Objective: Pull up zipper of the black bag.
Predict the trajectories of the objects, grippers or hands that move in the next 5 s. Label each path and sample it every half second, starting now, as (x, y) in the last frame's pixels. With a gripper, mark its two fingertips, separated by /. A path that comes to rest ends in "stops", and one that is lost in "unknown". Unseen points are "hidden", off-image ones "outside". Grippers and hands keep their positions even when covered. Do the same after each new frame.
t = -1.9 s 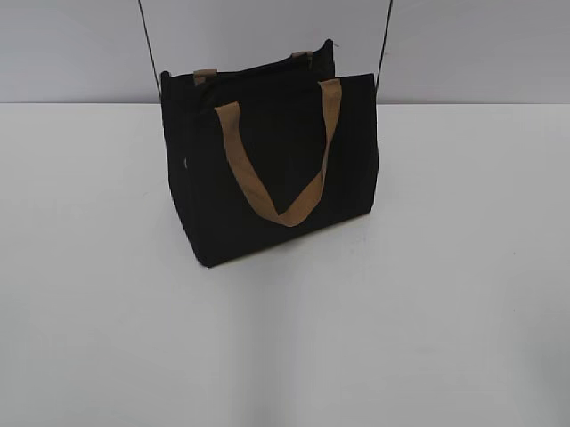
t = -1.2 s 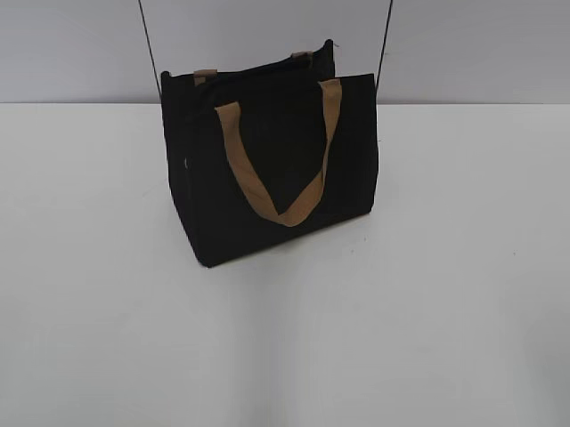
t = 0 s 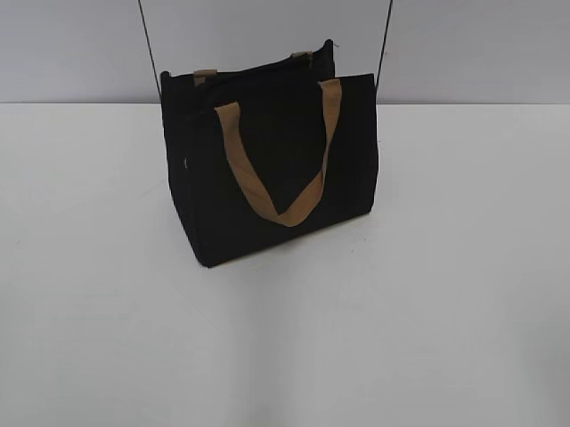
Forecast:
robot's left gripper: outside outside outside outside (64, 156)/(94, 160) (135, 177)/(158, 187) (186, 183)/(207, 196) (189, 177)/(200, 183) (192, 183)/(194, 184) (169, 126)/(170, 127) (133, 51)/(135, 52)
robot's right gripper: outside outside outside outside outside outside outside outside outside outside (214, 24)/outside

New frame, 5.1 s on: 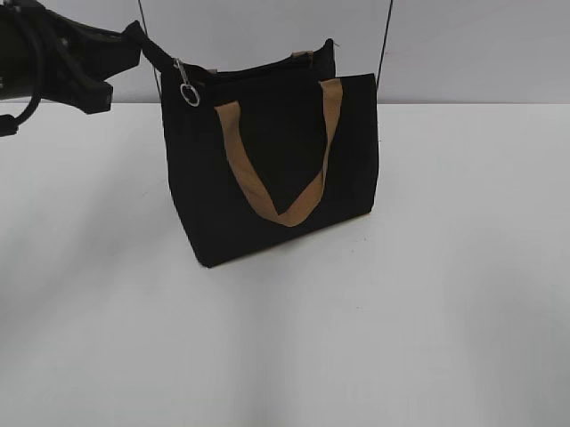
robot's right gripper: outside outside (479, 121)/(501, 101) (366, 78)/(389, 61) (217, 91)/(241, 76) (191, 107)/(214, 93) (196, 118)/(219, 104) (191, 108)/(214, 98) (173, 111)/(191, 101) (182, 107)/(188, 104) (193, 107)/(193, 107)

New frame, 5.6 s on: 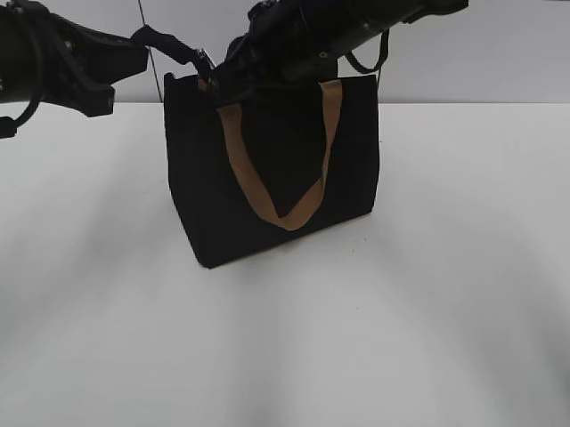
robot's left gripper: (139, 55)/(141, 56) (140, 54)/(142, 55) (140, 57)/(142, 58) (139, 55)/(141, 56) (133, 34)/(135, 35) (126, 33)/(127, 34) (116, 35)/(117, 36) (117, 74)/(118, 75) (117, 73)/(118, 74) (138, 82)/(140, 83) (145, 84)/(147, 85)
robot's right gripper: (217, 93)/(217, 93) (233, 84)/(233, 84) (281, 85)/(281, 85) (272, 47)/(272, 47) (274, 60)/(274, 60) (292, 66)/(292, 66) (318, 58)/(318, 58) (354, 48)/(354, 48) (363, 46)/(363, 46) (327, 46)/(327, 46) (313, 46)/(328, 44)

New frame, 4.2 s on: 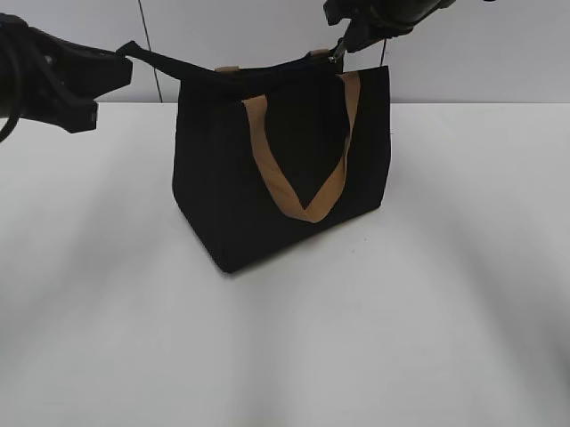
robot's left gripper: (125, 68)/(126, 69) (142, 86)/(144, 87) (141, 79)/(149, 83) (89, 78)/(126, 81) outside/(20, 169) outside/(42, 187) outside/(28, 212) outside outside outside outside
robot's right gripper: (348, 44)/(348, 44) (322, 46)/(323, 46) (309, 44)/(333, 41) (332, 70)/(358, 62) (361, 66)/(388, 56) (389, 72)/(418, 64) (499, 85)/(531, 82) outside outside stops

